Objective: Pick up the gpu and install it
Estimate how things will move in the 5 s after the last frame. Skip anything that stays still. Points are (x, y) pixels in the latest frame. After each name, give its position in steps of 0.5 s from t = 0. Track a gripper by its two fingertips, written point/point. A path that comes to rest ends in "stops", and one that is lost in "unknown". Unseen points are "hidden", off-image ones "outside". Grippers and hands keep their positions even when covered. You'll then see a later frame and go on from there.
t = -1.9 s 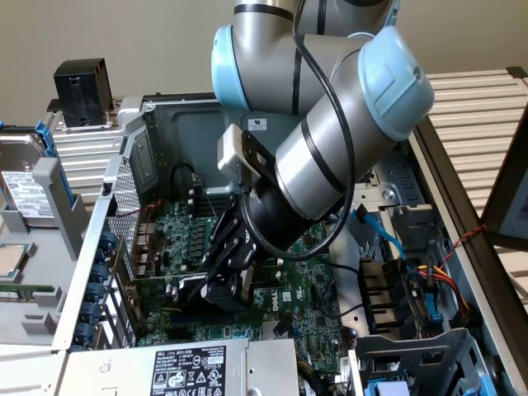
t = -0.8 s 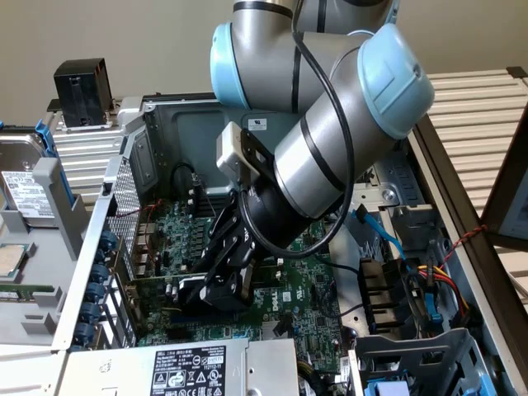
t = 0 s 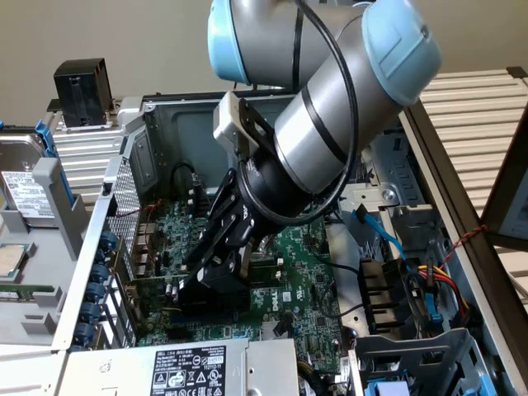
black two-finger gripper: (186, 293)/(187, 262) (187, 286)/(187, 256) (187, 279)/(187, 250) (187, 272)/(187, 244) (187, 267)/(187, 240) (187, 267)/(187, 240) (189, 267)/(189, 247) (191, 267)/(191, 255) (192, 267)/(191, 257) stops

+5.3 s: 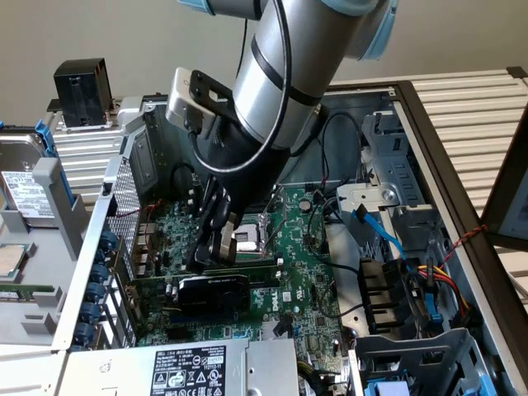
black two-finger gripper: (193, 269)/(193, 262) (187, 268)/(187, 261) (182, 267)/(182, 261) (178, 267)/(178, 261) (177, 268)/(177, 262) (177, 271)/(177, 265) (178, 273)/(178, 266) stops

